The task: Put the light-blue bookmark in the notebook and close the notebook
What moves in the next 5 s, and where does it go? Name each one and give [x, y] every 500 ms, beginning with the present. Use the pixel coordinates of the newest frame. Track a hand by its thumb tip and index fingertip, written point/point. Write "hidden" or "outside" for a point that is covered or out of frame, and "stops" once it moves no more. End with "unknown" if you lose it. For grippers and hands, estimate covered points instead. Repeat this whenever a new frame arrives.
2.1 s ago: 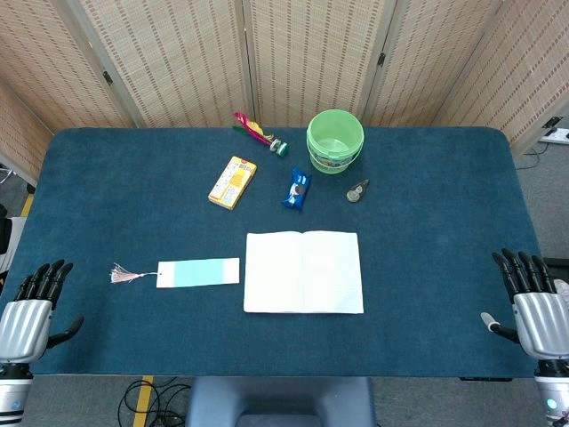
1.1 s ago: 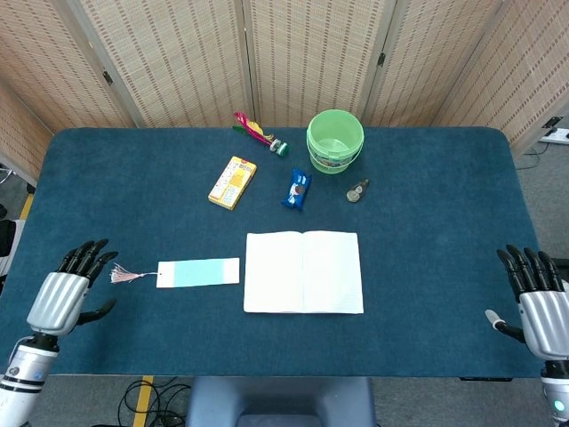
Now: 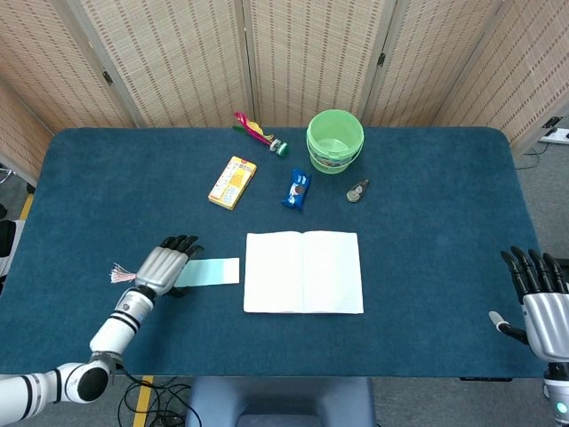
light-blue bookmark with tassel: [197, 272] [197, 272] [197, 272] [198, 273] [199, 274] [201, 273] [219, 270] [266, 269] [292, 246] [308, 262] [314, 281]
left robot hand: [188, 292]/[204, 248] [193, 293]/[207, 252] [197, 293]/[209, 254] [201, 292]/[211, 255] [202, 291]/[212, 255] [203, 290]/[214, 254] [216, 288]/[232, 251] [260, 285]/[284, 256] [286, 262]/[311, 233] [304, 277]/[328, 253] [315, 289]/[338, 266]
right robot hand: [491, 313]/[501, 252] [495, 315]/[508, 254] [498, 316]/[513, 255] [501, 317]/[516, 256] [502, 317]/[518, 257] [503, 317]/[520, 257] [505, 317]/[522, 257] [508, 319]/[525, 259] [509, 318]/[525, 257] [510, 319]/[527, 257] [512, 321]/[529, 259]

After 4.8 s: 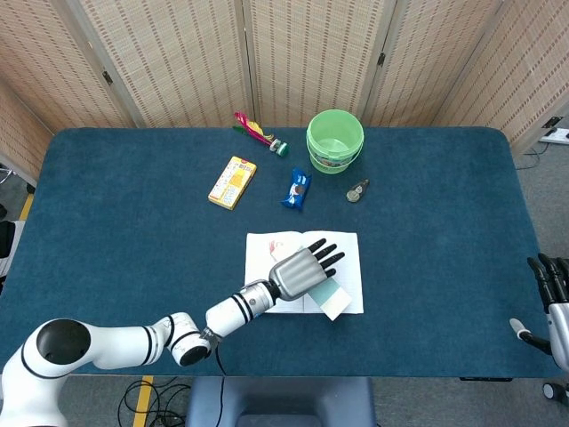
light-blue bookmark with tassel: [313, 282] [316, 280] [316, 280] [316, 280] [316, 280] [316, 280] [316, 280] [314, 280] [316, 278] [324, 275] [324, 274]
left robot hand: [316, 290]/[336, 271] [315, 286]/[341, 259] [264, 263]/[287, 218] [179, 254]/[183, 202] [126, 271]/[122, 220] [92, 291]/[84, 239] [88, 298]/[80, 246] [80, 302]/[72, 250] [81, 303]/[73, 252] stops
right robot hand: [511, 320]/[528, 258] [513, 322]/[531, 260] [493, 318]/[502, 258] [461, 310]/[452, 259] [428, 307]/[407, 264] [369, 305]/[337, 265] [313, 296]/[279, 266] [294, 290]/[261, 263] [302, 281]/[271, 253] [323, 272]/[292, 237] [346, 286]/[310, 242]

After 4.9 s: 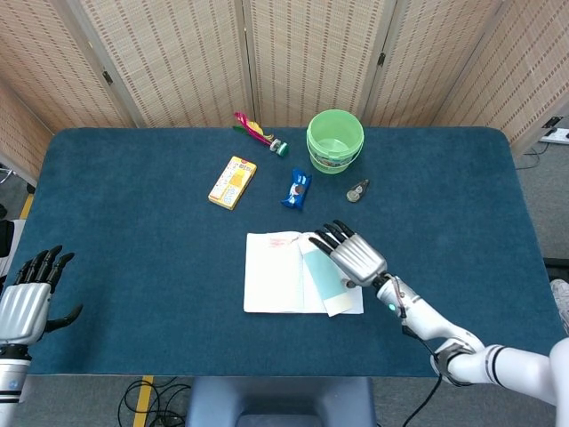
light-blue bookmark with tassel: [324, 274] [324, 274] [323, 274] [319, 270] stops
left robot hand: [82, 304]/[74, 254] [86, 306]/[78, 255] [88, 308]/[81, 257] [86, 309]/[78, 258] [84, 310]/[76, 258] [86, 310]/[78, 259] [86, 312]/[78, 261] [86, 313]/[79, 262] [85, 313]/[78, 262] [81, 315]/[74, 264] [81, 317]/[73, 265]
right robot hand: [345, 283]/[309, 238] [351, 300]/[314, 257] [349, 312]/[311, 271] [333, 312]/[293, 273] [316, 307]/[274, 269] [330, 295]/[295, 261] [331, 295]/[299, 263] [324, 302]/[293, 271] [324, 278]/[290, 241] [322, 264]/[294, 229] [324, 258]/[299, 224]

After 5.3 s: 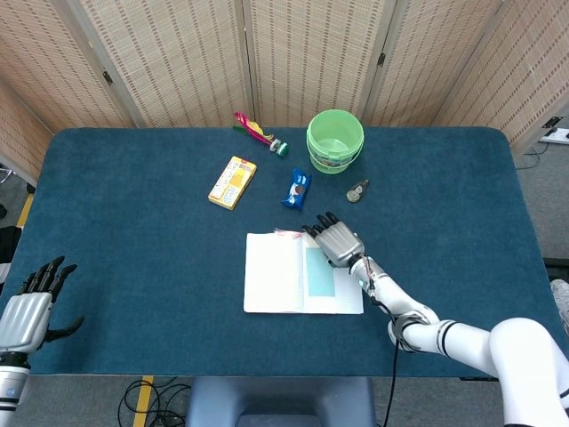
right robot hand: [328, 262]/[302, 227] [331, 270]/[297, 224] [344, 290]/[307, 246] [345, 294]/[309, 252] [339, 291]/[301, 250] [337, 289]/[301, 248] [333, 287]/[297, 247] [337, 277]/[306, 239] [343, 266]/[317, 231] [347, 268]/[322, 233] [346, 270]/[321, 237]

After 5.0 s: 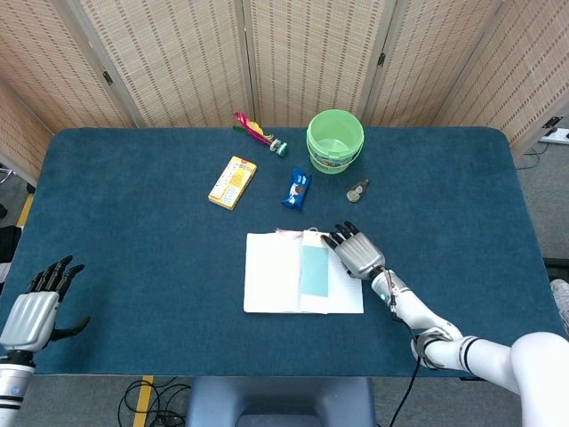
left robot hand: [90, 317]/[84, 265] [89, 317]/[84, 265] [95, 310]/[92, 260] [147, 301]/[158, 265] [196, 305]/[217, 274] [224, 312]/[251, 278] [243, 315]/[270, 280] [253, 315]/[280, 280] [257, 312]/[280, 279] [260, 306]/[277, 282] [261, 301]/[276, 283]
right robot hand: [346, 270]/[321, 237] [343, 270]/[317, 236] [357, 260]/[330, 222] [425, 267]/[405, 219] [443, 289]/[428, 238] [447, 290]/[436, 238] [453, 291]/[444, 238] [459, 290]/[451, 237] [463, 290]/[456, 236] [467, 291]/[462, 236] [467, 290]/[462, 236]

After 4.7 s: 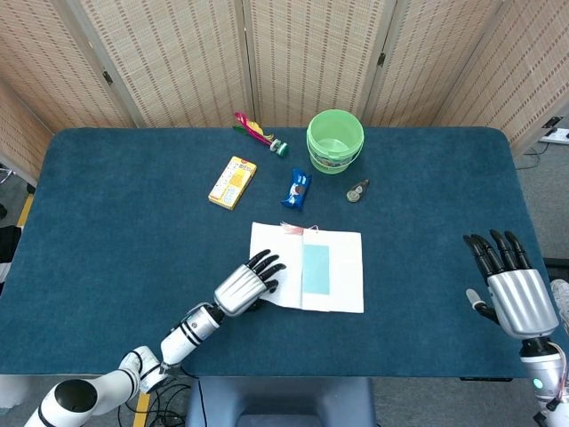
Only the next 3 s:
light-blue bookmark with tassel: [316, 270] [313, 270] [284, 277] [292, 286] stops
white and yellow notebook: [306, 268] [302, 269] [275, 274] [295, 284] [307, 284] stops
left robot hand: [262, 302]/[277, 284] [260, 301]/[275, 283] [235, 302]/[248, 288] [270, 324]/[283, 317] [290, 324]/[305, 318] [300, 304]/[327, 290] [197, 267]/[209, 220]
right robot hand: [469, 291]/[464, 237] [466, 289]/[461, 235] [459, 291]/[452, 237] [463, 294]/[459, 239] [469, 297]/[467, 242] [475, 296]/[474, 241] [477, 291]/[475, 238]

